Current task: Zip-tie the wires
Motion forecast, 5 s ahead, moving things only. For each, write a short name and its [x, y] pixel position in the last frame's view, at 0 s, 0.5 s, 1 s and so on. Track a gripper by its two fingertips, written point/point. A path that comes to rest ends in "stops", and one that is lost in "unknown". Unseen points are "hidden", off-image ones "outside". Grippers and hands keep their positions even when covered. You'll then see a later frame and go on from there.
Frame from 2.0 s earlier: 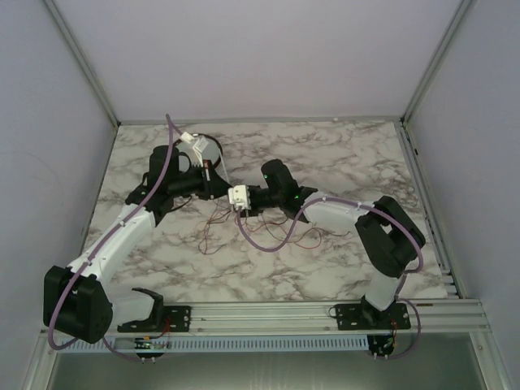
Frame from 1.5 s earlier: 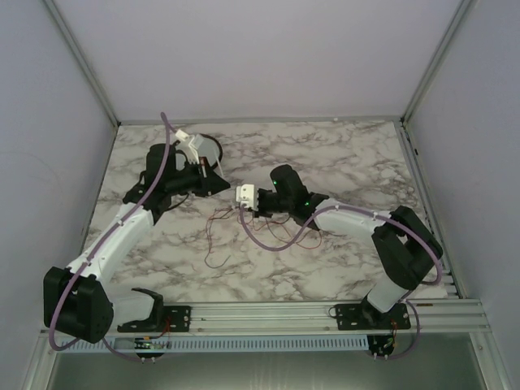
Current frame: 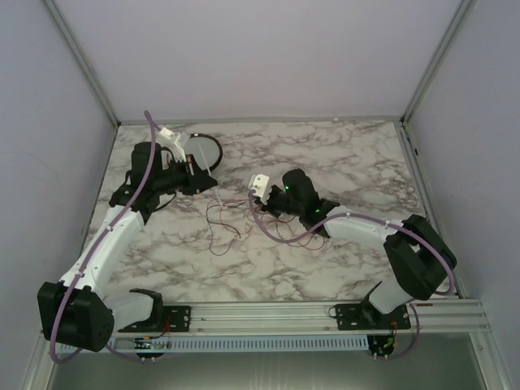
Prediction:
robot's right gripper: [255, 201]/[255, 201] [251, 203]/[257, 190] [263, 199]/[272, 183] [256, 214]/[260, 200] [244, 223]/[246, 212] [240, 220]/[241, 214] [254, 224]/[254, 223] [270, 219]/[270, 219] [274, 215]/[274, 215] [270, 213]/[275, 205] [227, 216]/[231, 203]

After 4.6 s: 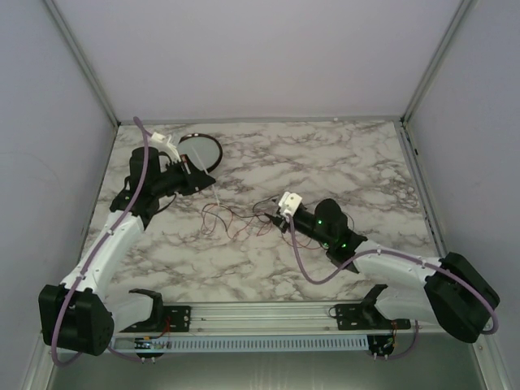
white zip tie: [207, 173] [206, 172] [204, 171] [204, 170] [204, 168] [205, 168] [205, 168] [206, 167] [207, 164] [216, 152] [217, 150]
robot's left gripper: [214, 179]/[214, 179] [213, 176]/[213, 176] [213, 177]/[214, 177] [214, 175]/[214, 175] [211, 170]/[211, 170] [215, 172]/[215, 172] [216, 172]/[216, 172] [217, 172]/[217, 172] [219, 169]/[219, 169] [223, 156]/[223, 156] [224, 154]/[225, 154]
robot's right gripper: [264, 213]/[271, 201] [219, 219]/[222, 206] [206, 209]/[209, 197] [204, 202]/[209, 192] [213, 212]/[219, 200] [207, 200]/[219, 191] [205, 207]/[216, 203] [203, 202]/[211, 199] [206, 204]/[207, 204] [193, 217]/[193, 217] [183, 236]/[184, 235]

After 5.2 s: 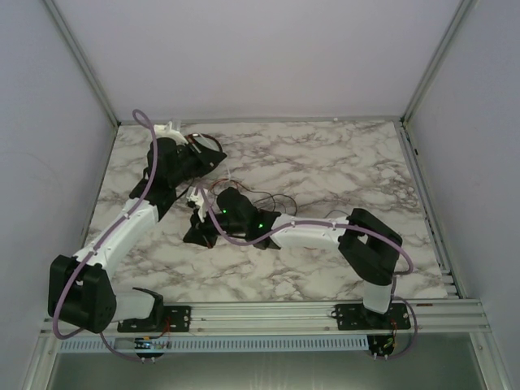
robot's right gripper: [183, 241]/[183, 240] [193, 241]/[198, 228] [252, 207]/[265, 193] [263, 186]/[277, 175] [244, 166]/[252, 157] [232, 171]/[237, 166] [229, 175]/[232, 171] [229, 178]/[230, 176] [233, 185]/[238, 179] [233, 179]/[240, 172] [234, 178]/[236, 176]

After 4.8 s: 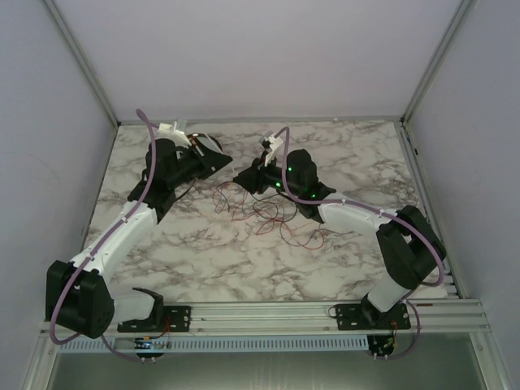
robot's left gripper: [231, 158]/[231, 157] [231, 158]/[231, 158] [233, 149]/[234, 149] [230, 148]/[230, 148] [229, 162]/[230, 162] [230, 160]/[230, 160] [230, 151]/[230, 151] [231, 149]/[231, 149] [225, 155]/[225, 154] [220, 155]/[221, 155] [223, 159]/[223, 159]
robot's right gripper: [234, 178]/[238, 175] [234, 179]/[235, 178] [236, 181]/[237, 180] [236, 188]/[239, 185] [231, 185]/[241, 177] [229, 184]/[232, 182] [228, 181]/[229, 180] [231, 182]/[232, 181] [234, 183]/[247, 172] [242, 209]/[252, 180] [229, 207]/[235, 178]

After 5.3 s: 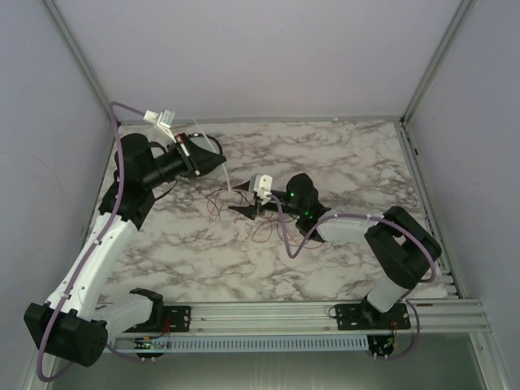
bundle of thin red and black wires: [268, 217] [274, 215] [279, 212] [277, 219] [278, 222] [279, 224] [282, 222] [280, 222] [279, 223] stops
white zip tie: [216, 153] [205, 151] [194, 153] [181, 175] [191, 177] [200, 179] [211, 173] [218, 161] [221, 157] stops
robot's left gripper: [224, 157]/[225, 157] [220, 147]/[220, 147] [199, 155]/[199, 155] [179, 168]/[179, 168] [187, 185]/[188, 185] [206, 182]/[207, 182] [215, 177]/[216, 177] [223, 163]/[223, 163] [224, 158]/[224, 158] stops
robot's right gripper: [228, 206]/[231, 189] [237, 202]/[238, 200] [247, 188]/[247, 187] [231, 204]/[231, 203] [240, 219]/[240, 218] [248, 213]/[249, 212] [262, 202]/[265, 200] [257, 184]/[269, 168] [246, 201]/[253, 172] [231, 201]/[234, 174] [231, 193]/[231, 192]

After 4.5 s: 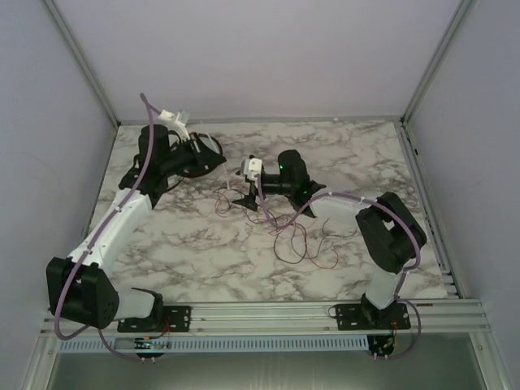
bundle of thin red and black wires: [278, 224] [277, 225] [279, 226] [282, 221] [284, 222] [284, 223] [284, 227] [283, 231] stops
white zip tie: [221, 155] [220, 153] [225, 152] [238, 144] [244, 154] [244, 158] [243, 175] [236, 195] [231, 208] [232, 211] [234, 212]
robot's left gripper: [225, 158]/[225, 158] [226, 156]/[226, 156] [214, 152]/[230, 151] [215, 160]/[227, 172] [227, 173]/[235, 187] [243, 188]/[246, 198] [242, 202]/[243, 202] [229, 210]/[229, 210] [223, 219]/[223, 219] [223, 226]/[223, 226] [222, 225]/[224, 225]
robot's right gripper: [231, 201]/[234, 175] [231, 193]/[231, 193] [237, 195]/[237, 195] [246, 189]/[246, 188] [250, 195]/[250, 195] [249, 195]/[249, 195] [258, 191]/[258, 190] [248, 202]/[248, 202] [244, 209]/[245, 208] [248, 211]/[250, 209] [249, 206]/[257, 199]

